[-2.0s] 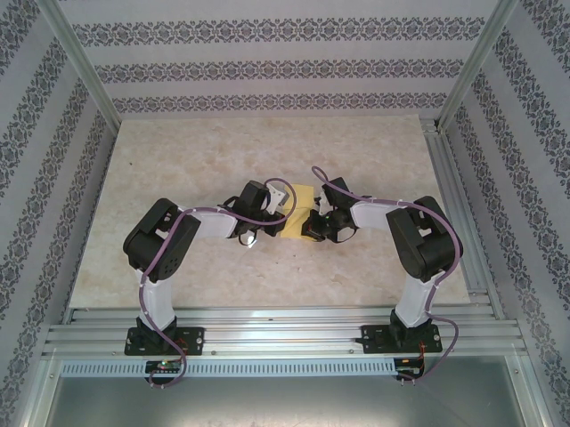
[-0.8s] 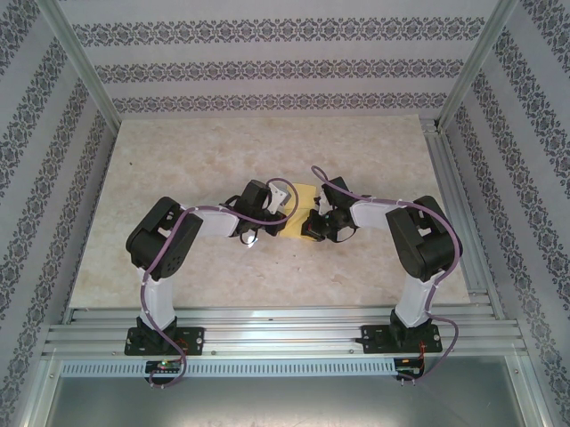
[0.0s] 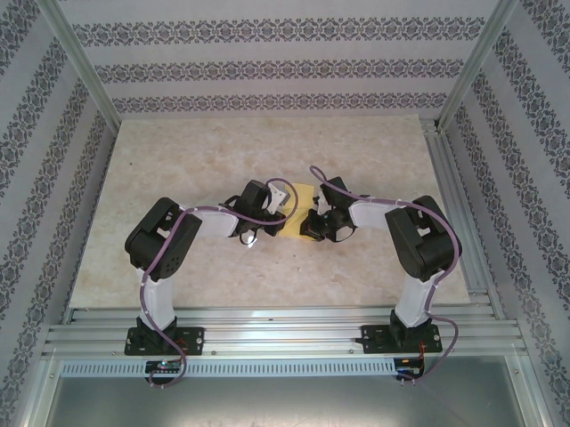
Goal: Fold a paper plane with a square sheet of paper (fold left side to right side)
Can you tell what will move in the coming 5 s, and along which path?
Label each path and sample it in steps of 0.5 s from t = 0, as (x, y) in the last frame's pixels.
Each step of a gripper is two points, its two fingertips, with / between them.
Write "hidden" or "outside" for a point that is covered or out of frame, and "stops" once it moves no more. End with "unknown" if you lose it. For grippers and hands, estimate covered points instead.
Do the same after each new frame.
robot's left gripper: (283, 222)/(283, 222) (283, 222)/(283, 222) (283, 222)/(283, 222) (283, 222)/(283, 222) (283, 222)/(283, 222) (283, 221)/(283, 222) (278, 206)/(283, 209) (287, 228)/(287, 228) (290, 224)/(290, 224) (288, 229)/(289, 229) (288, 231)/(288, 231)
robot's right gripper: (300, 236)/(301, 236) (305, 203)/(305, 203) (293, 213)/(293, 213) stops

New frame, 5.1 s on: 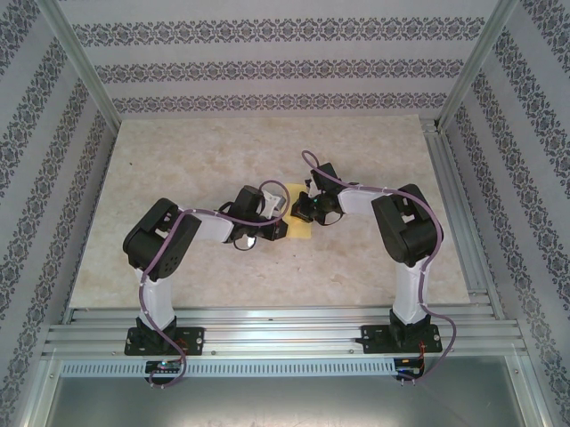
robot's right gripper: (292, 217)/(292, 217) (298, 206)/(298, 206) (290, 221)/(290, 221) (291, 221)/(291, 221) (306, 216)/(306, 216) (329, 210)/(329, 210) (296, 210)/(296, 210) (296, 218)/(296, 218) stops

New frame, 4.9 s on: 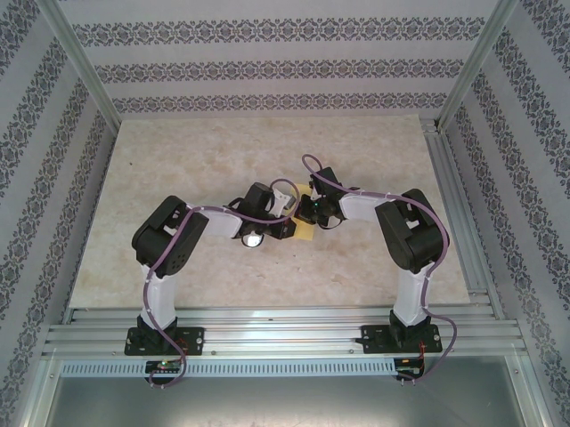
yellow paper sheet: (302, 212) (301, 212) (300, 213) (300, 213) (302, 213) (302, 213) (302, 213) (305, 213) (311, 214) (318, 213) (318, 213)

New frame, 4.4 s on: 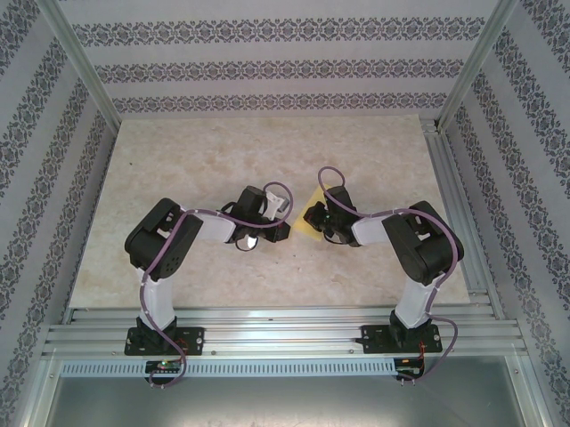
robot's left gripper: (290, 233)/(290, 233) (293, 222)/(293, 222) (298, 221)/(298, 222) (301, 222)/(301, 222) (299, 225)/(299, 225) stops
robot's right gripper: (306, 217)/(306, 217) (306, 217)/(306, 217) (306, 217)/(306, 217) (306, 218)/(306, 218) (306, 217)/(306, 217) (311, 209)/(311, 209) (308, 222)/(308, 222) (309, 223)/(309, 223) (315, 222)/(315, 222) (325, 220)/(325, 220) (323, 210)/(323, 210)

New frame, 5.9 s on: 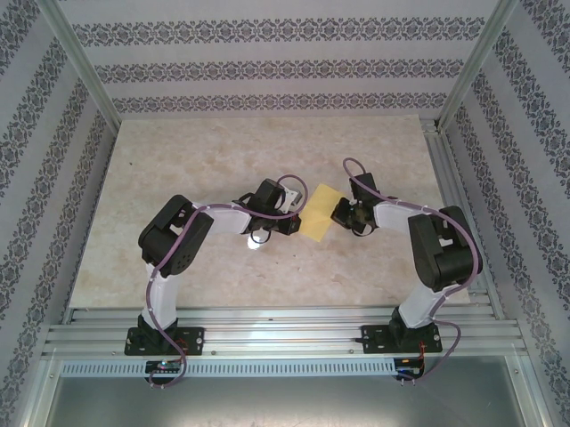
yellow paper sheet: (320, 213) (315, 215) (315, 215) (315, 215) (314, 215) (313, 215) (309, 213) (305, 212) (303, 216) (301, 220) (297, 224)
robot's left gripper: (298, 226)/(298, 226) (287, 218)/(298, 220) (280, 224)/(291, 224) (285, 226)/(296, 225) (294, 226)/(301, 225) (297, 227)/(297, 227) (297, 210)/(298, 210) (295, 212)/(295, 212) (294, 216)/(294, 216) (293, 219)/(293, 219) (290, 227)/(290, 227)
robot's right gripper: (334, 219)/(334, 219) (334, 211)/(342, 215) (323, 216)/(329, 222) (322, 218)/(328, 222) (322, 219)/(328, 223) (321, 216)/(329, 221) (323, 205)/(335, 217) (311, 201)/(316, 212) (303, 204)/(304, 209) (304, 202)/(305, 212) (317, 204)/(321, 214)

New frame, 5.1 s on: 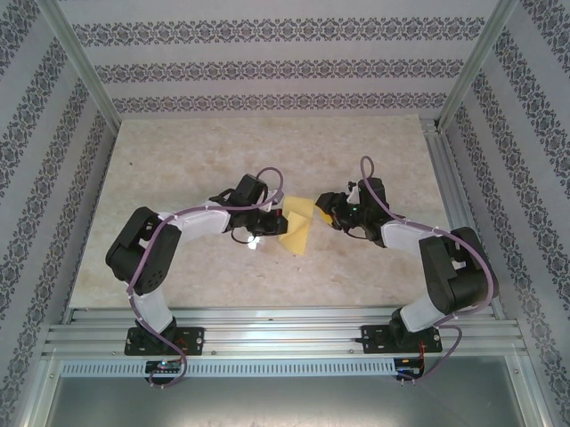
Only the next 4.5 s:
yellow paper sheet: (297, 225) (293, 227) (291, 226) (292, 225) (292, 225) (293, 224) (293, 223) (296, 218) (299, 203) (295, 188)
robot's left gripper: (288, 231)/(288, 231) (281, 240)/(282, 240) (277, 240)/(279, 240) (278, 240)/(282, 239) (284, 232)/(284, 232) (284, 227)/(284, 227) (284, 228)/(284, 228) (280, 229)/(286, 227) (248, 206)/(263, 198) (267, 208)/(276, 200)
robot's right gripper: (314, 204)/(319, 213) (297, 218)/(302, 223) (290, 224)/(294, 229) (297, 216)/(304, 222) (300, 217)/(309, 226) (294, 218)/(299, 225) (294, 219)/(296, 221) (296, 222)/(297, 222) (303, 199)/(303, 199) (291, 191)/(291, 191)

